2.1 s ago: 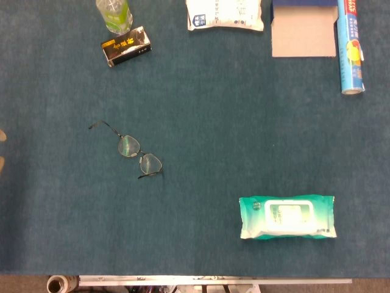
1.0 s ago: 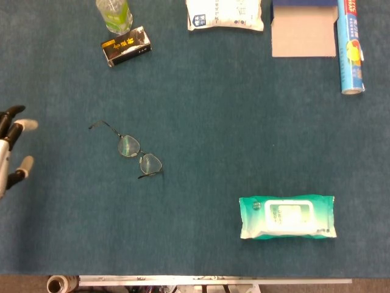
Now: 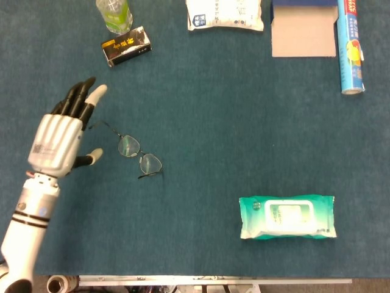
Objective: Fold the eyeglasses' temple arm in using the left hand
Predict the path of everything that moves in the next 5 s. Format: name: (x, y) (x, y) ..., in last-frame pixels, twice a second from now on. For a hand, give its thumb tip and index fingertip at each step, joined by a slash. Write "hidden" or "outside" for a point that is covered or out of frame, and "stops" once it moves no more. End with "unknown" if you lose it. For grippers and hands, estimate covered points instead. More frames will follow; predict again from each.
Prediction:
wire-frame eyeglasses: (135, 151) (135, 151) (135, 151) (134, 151) (130, 149) (121, 147) (113, 146) stops
left robot hand: (101, 151)/(105, 87) (113, 138)/(116, 74) (115, 128)/(113, 64) (113, 120)/(107, 56) (101, 117)/(94, 54) (81, 120)/(74, 57) (62, 124)/(53, 60) (51, 117)/(37, 52) (40, 124)/(27, 62) (46, 122)/(42, 65) (59, 122)/(61, 68)

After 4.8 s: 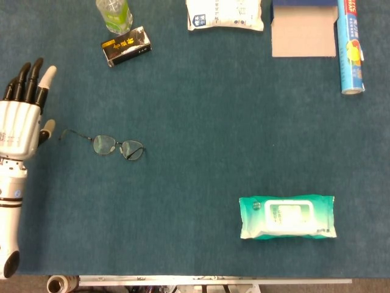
left robot hand: (52, 121)/(54, 67) (71, 124)/(75, 71) (89, 128)/(96, 77) (100, 135)/(111, 84) (105, 138)/(117, 89) (106, 140)/(119, 92) (104, 141)/(116, 92) (100, 143)/(103, 85) (114, 147)/(123, 87) (140, 147)/(156, 90) (146, 147)/(163, 91)

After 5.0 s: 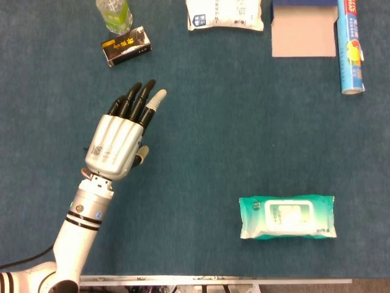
left robot hand: (147, 147)/(165, 91) (133, 143)/(147, 87) (122, 145)/(133, 89) (113, 146)/(122, 90) (114, 152)/(122, 95) (122, 150)/(130, 93) (113, 144)/(120, 87) (106, 145)/(111, 89) (102, 147)/(106, 92) (101, 150)/(103, 96) (101, 152)/(103, 98)

